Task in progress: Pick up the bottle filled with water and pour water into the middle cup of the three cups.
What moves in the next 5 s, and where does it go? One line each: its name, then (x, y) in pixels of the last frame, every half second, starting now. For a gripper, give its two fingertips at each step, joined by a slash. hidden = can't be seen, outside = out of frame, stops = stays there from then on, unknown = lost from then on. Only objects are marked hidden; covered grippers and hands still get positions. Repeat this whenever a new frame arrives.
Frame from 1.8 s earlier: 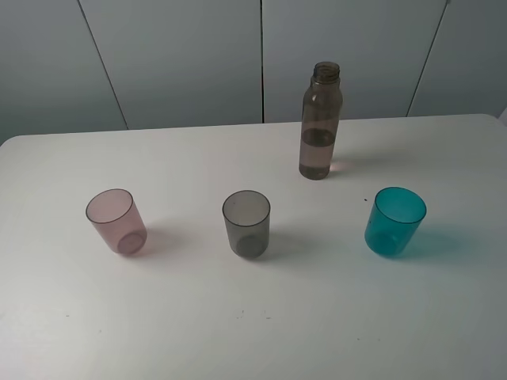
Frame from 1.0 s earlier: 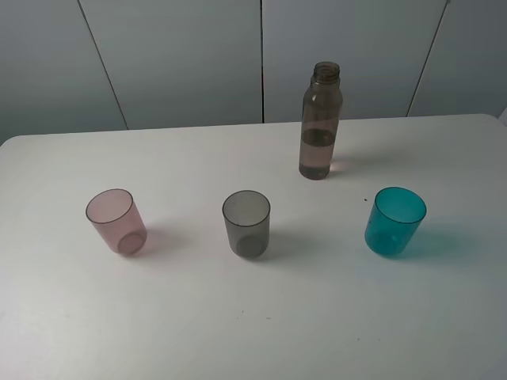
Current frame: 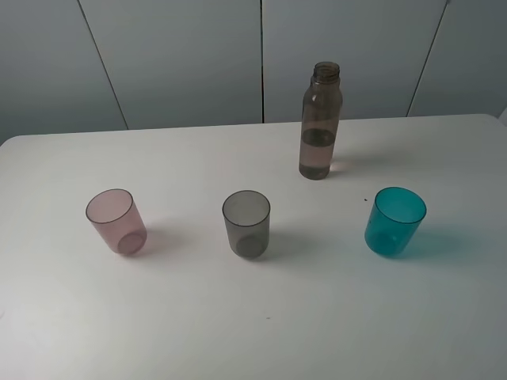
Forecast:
black robot gripper: outside outside outside outside (383, 56)/(388, 45) (330, 142)/(336, 129) (322, 147)/(333, 137) (310, 145)/(331, 137) (298, 154)/(332, 145) (296, 147)/(333, 140) (297, 141)/(334, 135)

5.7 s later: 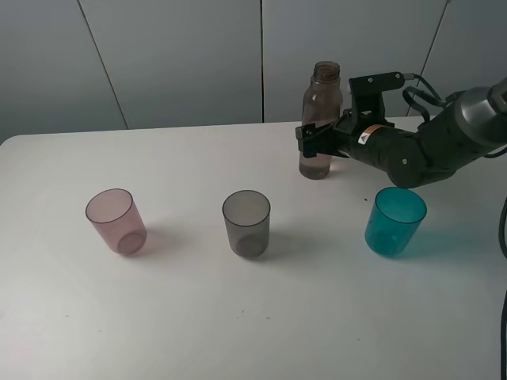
brown translucent bottle: (320, 122) (320, 122) (320, 122) (320, 122) (320, 122) (320, 122) (320, 122) (321, 120) (306, 114) (290, 108) (278, 105)
black robot gripper: (297, 133)/(335, 129) (295, 137)/(336, 132) (293, 133)/(336, 129) (292, 131)/(337, 128) (292, 131)/(337, 128) (291, 127)/(337, 125) (292, 127)/(336, 125) (296, 127)/(334, 126) (284, 127)/(317, 111) (273, 127)/(300, 96) (264, 128)/(284, 85)

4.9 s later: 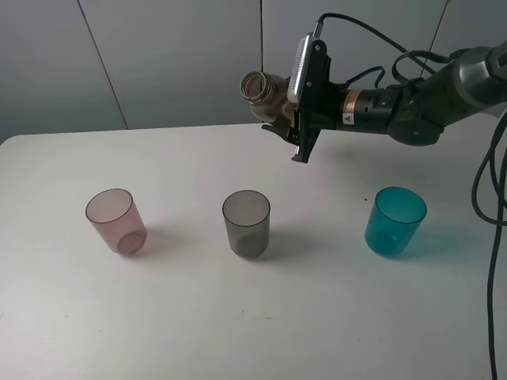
brown translucent bottle: (279, 104) (276, 111) (273, 118) (271, 125) (268, 133) (266, 134) (263, 135) (264, 133) (263, 131) (262, 128) (260, 125)
black robot gripper: (264, 127)/(287, 84) (266, 131)/(276, 88) (268, 135)/(266, 93) (271, 143)/(258, 102) (273, 148)/(250, 111) (274, 145)/(248, 113) (275, 137)/(244, 115) (276, 134)/(244, 114) (276, 128)/(243, 111) (276, 122)/(242, 108) (276, 115)/(241, 104)

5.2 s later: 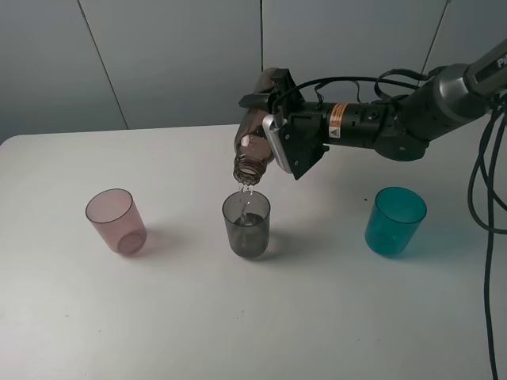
brown translucent bottle: (260, 123) (260, 114) (259, 112) (253, 112) (253, 111) (254, 114) (255, 116) (276, 88) (282, 74) (278, 81) (275, 91)
black robot gripper: (276, 112)/(240, 102) (276, 99)/(237, 92) (276, 95)/(235, 91) (271, 93)/(228, 90) (271, 92)/(227, 91) (265, 114)/(238, 92) (260, 136)/(250, 94) (258, 109)/(284, 83) (256, 89)/(294, 80) (253, 92)/(291, 88) (251, 101)/(288, 97)

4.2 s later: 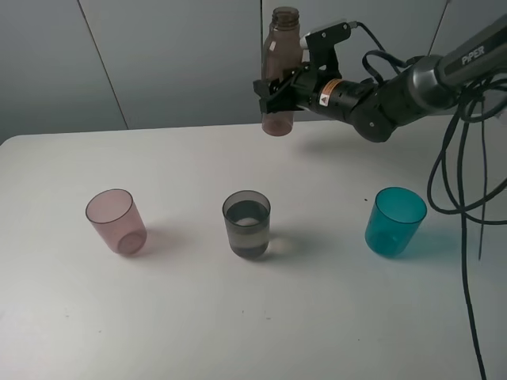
brown translucent bottle: (281, 73) (277, 85) (275, 94) (272, 103) (269, 109) stops
black robot gripper: (255, 85)/(293, 80) (252, 95)/(290, 92) (250, 104)/(287, 100) (248, 113)/(285, 108) (244, 119)/(285, 112) (248, 122)/(285, 113) (269, 112)/(296, 103) (354, 72)/(367, 61) (459, 108)/(459, 94) outside outside

